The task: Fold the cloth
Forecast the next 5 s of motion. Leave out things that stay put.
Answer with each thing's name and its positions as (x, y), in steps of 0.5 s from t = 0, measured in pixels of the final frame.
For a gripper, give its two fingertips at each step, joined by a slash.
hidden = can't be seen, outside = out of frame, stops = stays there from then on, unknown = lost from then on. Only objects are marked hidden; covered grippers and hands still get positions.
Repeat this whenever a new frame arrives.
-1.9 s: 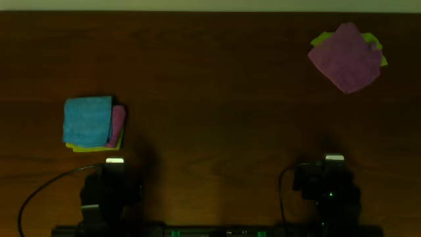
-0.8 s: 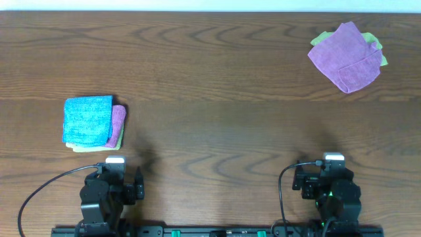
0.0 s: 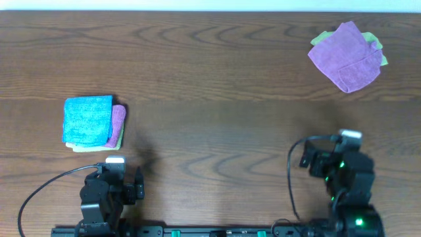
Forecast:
purple cloth with white tag: (346, 58) (346, 58) (346, 58) (346, 58) (346, 58) (346, 58) (346, 58) (347, 58) (347, 58) (339, 67) (305, 80)
right gripper: (308, 142)/(351, 146) (323, 106)/(363, 113) (338, 69)/(375, 79) (350, 43)/(383, 56) (349, 43)/(381, 57) (339, 59)/(368, 71) (336, 67)/(363, 79) (341, 73)/(350, 77) (347, 74)/(351, 76) (334, 76)/(338, 78) (280, 81)/(284, 81)

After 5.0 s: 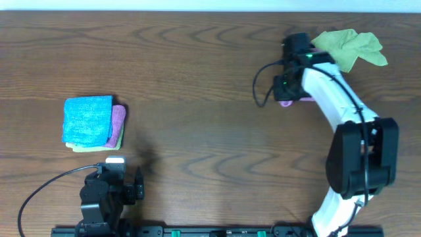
purple cloth with white tag: (305, 80) (267, 90) (242, 94) (230, 90) (223, 90) stops
left gripper: (139, 167)/(96, 167) (139, 167)/(96, 167) (139, 167)/(96, 167) (139, 167)/(96, 167) (143, 167)/(101, 166) (154, 167)/(115, 162) (163, 156)/(136, 156) (181, 132)/(160, 124) (194, 116)/(173, 103) (198, 116)/(177, 107) (199, 120)/(178, 112)
right gripper: (280, 81)/(284, 81) (253, 85)/(257, 84) (225, 90)/(229, 88) (195, 107)/(199, 105) (172, 128)/(193, 115) (191, 111)/(209, 96) (231, 100)/(242, 82) (257, 105)/(272, 86) (263, 115)/(280, 98) (256, 114)/(271, 103) (250, 108)/(263, 109)

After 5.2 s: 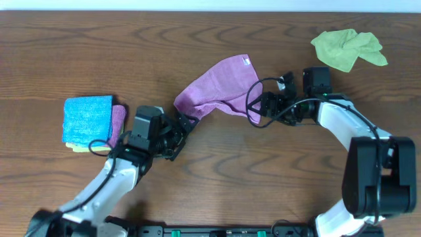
purple cloth with white tag: (222, 90) (222, 90) (222, 90) (224, 90) (225, 90) (224, 92) (226, 94) (226, 103) (228, 115) (235, 122) (235, 122)
left gripper: (199, 120)/(178, 112) (200, 113)/(180, 105) (194, 105)/(176, 100) (195, 99)/(182, 93) (202, 90)/(189, 84) (199, 105)/(189, 96) (200, 113)/(197, 109) (197, 118)/(194, 114) (195, 115)/(191, 110) (202, 111)/(190, 101) (195, 127)/(180, 116)
right gripper: (248, 107)/(261, 114) (248, 107)/(259, 115) (241, 108)/(252, 116) (245, 110)/(251, 115) (245, 111)/(249, 115) (245, 111)/(249, 115) (248, 115)/(251, 118) (254, 129)/(256, 133) (265, 137)/(269, 140) (267, 142)/(279, 144) (277, 141)/(290, 145)

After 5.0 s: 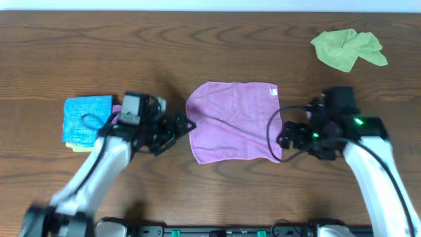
left gripper: (195, 126)/(181, 114) (182, 147)/(164, 140) (181, 147)/(161, 144) (183, 144)/(163, 142) (197, 140)/(176, 140) (202, 141)/(181, 140) (206, 141)/(185, 140) (208, 141)/(188, 140) (205, 148)/(194, 146) (202, 154)/(198, 151) (201, 155)/(198, 152)
right gripper: (277, 140)/(289, 144) (280, 156)/(292, 167) (280, 150)/(291, 164) (276, 146)/(287, 161) (274, 146)/(286, 161) (273, 145)/(285, 160) (272, 142)/(284, 158) (266, 140)/(279, 156) (264, 142)/(276, 155) (269, 150)/(276, 159) (274, 161)/(277, 164)

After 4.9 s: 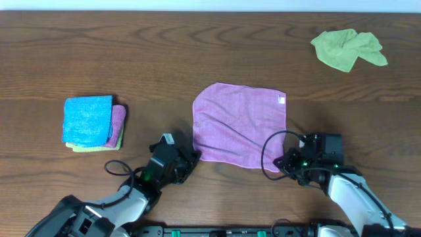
purple cloth with white tag: (239, 126) (241, 128) (242, 130) (242, 130) (242, 130) (242, 130) (243, 129) (244, 130) (246, 134) (248, 133) (248, 125)
left gripper: (201, 154)/(197, 151) (203, 159)/(199, 157) (205, 163)/(202, 161) (206, 163)/(199, 159) (207, 159)/(193, 154) (207, 157)/(194, 153) (209, 157)/(203, 155) (211, 159)/(207, 155) (215, 159)/(211, 156) (215, 155)/(211, 152) (209, 143)/(206, 140)
right gripper: (274, 161)/(276, 164) (276, 161)/(279, 164) (277, 163)/(280, 167) (277, 161)/(280, 164) (278, 161)/(280, 164) (278, 161)/(280, 164) (278, 161)/(280, 164) (278, 161)/(281, 164) (280, 162)/(282, 165) (282, 157)/(284, 160) (285, 143)/(287, 146)

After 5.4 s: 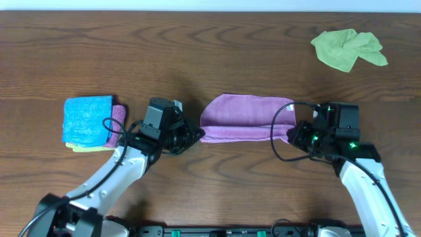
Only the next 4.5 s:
purple cloth with white tag: (247, 119) (249, 118) (249, 116) (250, 114) (250, 112) stops
left gripper: (205, 133)/(202, 130) (208, 123)/(205, 119) (209, 113)/(206, 110) (209, 107)/(207, 103) (210, 103)/(207, 99) (212, 99)/(208, 95) (213, 99)/(208, 91) (214, 99)/(207, 87) (215, 101)/(207, 88) (207, 96)/(205, 80)
right gripper: (287, 132)/(289, 136) (288, 125)/(290, 128) (287, 116)/(288, 120) (285, 108)/(286, 112) (283, 105)/(284, 109) (281, 104)/(282, 109) (280, 103)/(282, 112) (279, 102)/(282, 114) (280, 118)/(288, 127) (280, 119)/(289, 128)

